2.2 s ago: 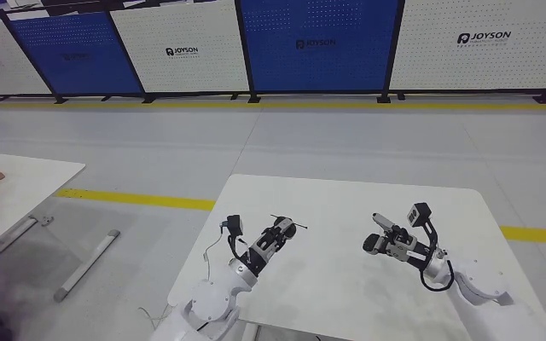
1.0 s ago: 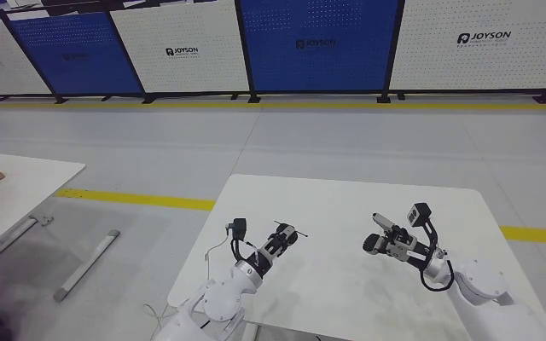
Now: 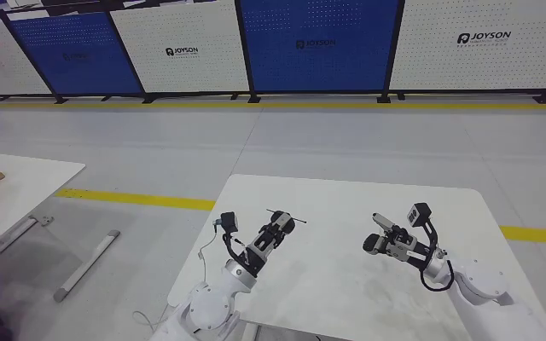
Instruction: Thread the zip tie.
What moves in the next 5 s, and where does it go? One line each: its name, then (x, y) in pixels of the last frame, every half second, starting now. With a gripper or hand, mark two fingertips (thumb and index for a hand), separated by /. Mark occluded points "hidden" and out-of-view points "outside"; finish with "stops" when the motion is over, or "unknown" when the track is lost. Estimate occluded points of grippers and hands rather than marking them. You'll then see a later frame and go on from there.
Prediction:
black zip tie: (287, 216) (282, 200) (286, 204) (292, 219) (291, 227) (289, 215) (286, 211) (283, 200) (293, 209) (299, 221) (298, 223)
robot's left gripper: (289, 212)/(289, 212) (283, 195)/(283, 195) (292, 200)/(292, 200) (295, 213)/(295, 213) (292, 226)/(292, 226) (292, 215)/(292, 215) (288, 206)/(288, 206) (284, 192)/(284, 192) (300, 211)/(300, 211) (301, 215)/(301, 215) (300, 220)/(300, 220)

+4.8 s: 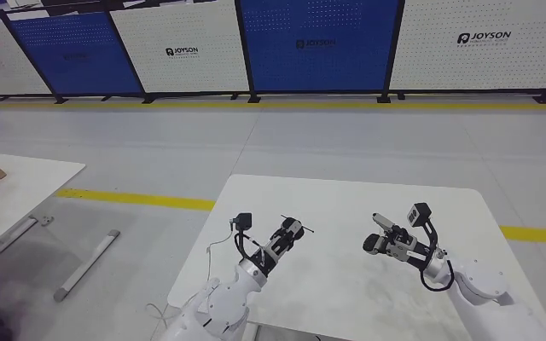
robot's right gripper: (375, 214)/(364, 241) (375, 214)/(364, 241) (375, 214)/(364, 241) (375, 214)/(364, 241) (376, 216)/(389, 237) (373, 223)/(394, 240) (386, 214)/(418, 228) (385, 211)/(419, 227) (373, 218)/(409, 233) (375, 214)/(413, 229) (379, 215)/(419, 232)

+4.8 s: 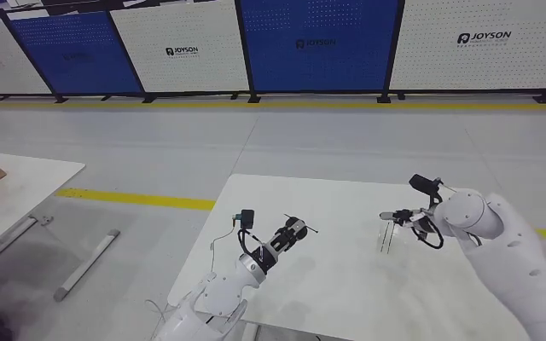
robot's right gripper: (379, 215)/(419, 232) (376, 217)/(416, 229) (373, 220)/(411, 231) (366, 222)/(402, 230) (375, 221)/(412, 231) (385, 225)/(407, 232) (387, 230)/(403, 235) (389, 234)/(397, 237) (387, 235)/(396, 239) (387, 237)/(396, 240) (390, 238)/(390, 238)

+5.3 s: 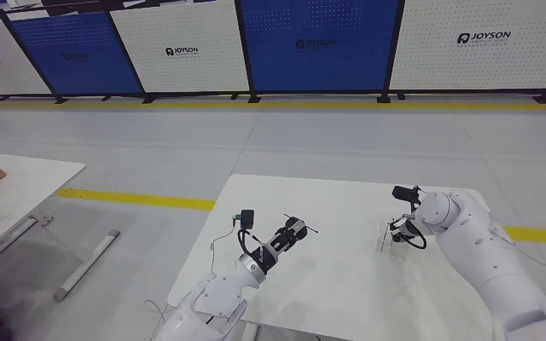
black zip tie: (392, 234) (392, 233) (392, 233) (400, 221) (406, 207) (406, 201) (399, 203) (382, 213) (376, 216) (367, 220) (365, 222)
robot's right gripper: (390, 234)/(391, 234) (390, 233)/(390, 233) (390, 233)/(391, 233) (400, 215)/(400, 215) (400, 215)/(400, 215) (400, 200)/(400, 200) (400, 200)/(400, 200) (379, 210)/(380, 210) (377, 211)/(377, 211) (364, 217)/(365, 217) (364, 217)/(365, 217)

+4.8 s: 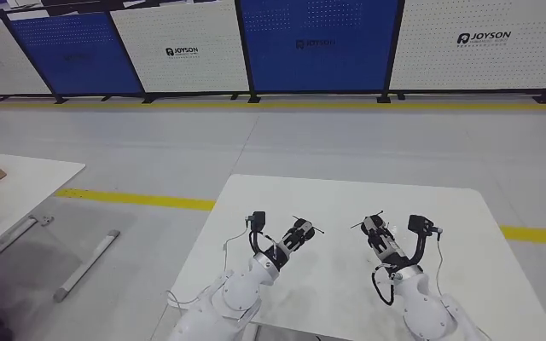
black zip tie: (367, 220) (362, 224) (356, 228) (353, 230) (348, 233) (346, 234) (346, 232) (347, 229) (346, 226) stops
robot's right gripper: (364, 217)/(365, 217) (364, 217)/(365, 217) (352, 227)/(352, 227) (348, 228)/(348, 228) (349, 229)/(349, 229) (344, 231)/(344, 231) (348, 226)/(348, 226) (349, 223)/(349, 223) (345, 223)/(345, 223) stops

